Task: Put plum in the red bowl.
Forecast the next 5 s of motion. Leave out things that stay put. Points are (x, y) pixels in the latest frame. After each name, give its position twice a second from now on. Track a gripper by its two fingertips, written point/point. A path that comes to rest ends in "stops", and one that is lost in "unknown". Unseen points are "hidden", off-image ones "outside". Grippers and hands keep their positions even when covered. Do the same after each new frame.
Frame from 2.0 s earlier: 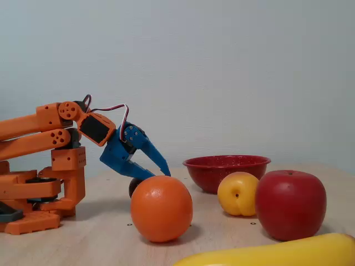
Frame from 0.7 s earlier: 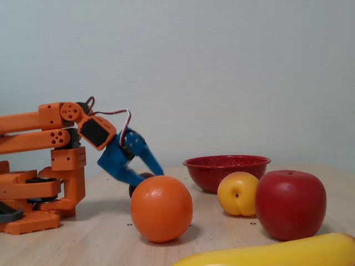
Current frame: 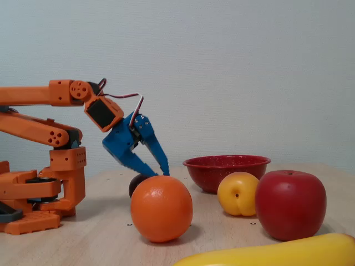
gripper: (166, 185)/(166, 185) (155, 170)/(155, 170) (139, 170)/(139, 170) (135, 171)/(135, 171) (137, 168)/(144, 165) (128, 167)/(153, 160) (124, 176)/(148, 172) (126, 189)/(149, 187) (135, 193)/(158, 193) (134, 197)/(156, 197) (136, 197)/(157, 197)

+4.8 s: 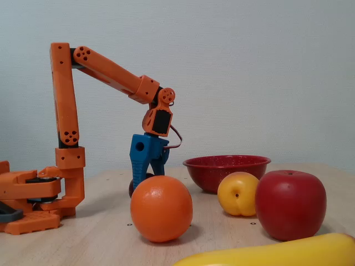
dark purple plum: (144, 187) (144, 187) (144, 187) (144, 187) (144, 187) (143, 188) (143, 189) (141, 190) (141, 190) (145, 180) (171, 153)
gripper: (136, 197)/(157, 197) (133, 200)/(155, 201) (133, 201)/(153, 201) (139, 200)/(157, 200) (136, 197)/(154, 198) (136, 197)/(154, 198) (128, 198)/(144, 200) (128, 199)/(144, 200) (128, 200)/(141, 201) (129, 191)/(142, 193) (135, 167)/(151, 169)

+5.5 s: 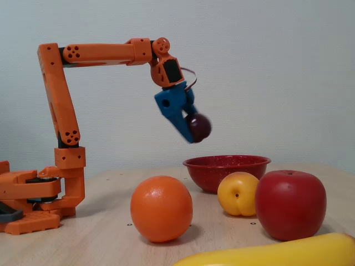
dark purple plum: (197, 127) (213, 137) (228, 146) (240, 156) (238, 165) (238, 171) (241, 171) stops
gripper: (190, 144)/(202, 133) (223, 146)/(232, 127) (236, 159)/(248, 141) (231, 171)/(245, 157) (218, 175)/(232, 163) (212, 172)/(233, 158) (205, 165)/(222, 157) (205, 155)/(208, 154) (203, 134)/(203, 134) (189, 121)/(189, 121) (154, 113)/(154, 113)

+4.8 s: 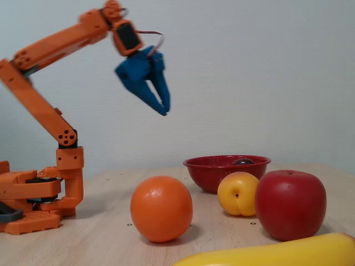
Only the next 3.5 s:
gripper: (166, 116)/(166, 116) (145, 115)/(145, 115) (134, 123)/(134, 123) (129, 134)/(129, 134) (146, 155)/(146, 155) (165, 192)/(165, 192) (162, 207)/(162, 207) (162, 207)/(162, 207)

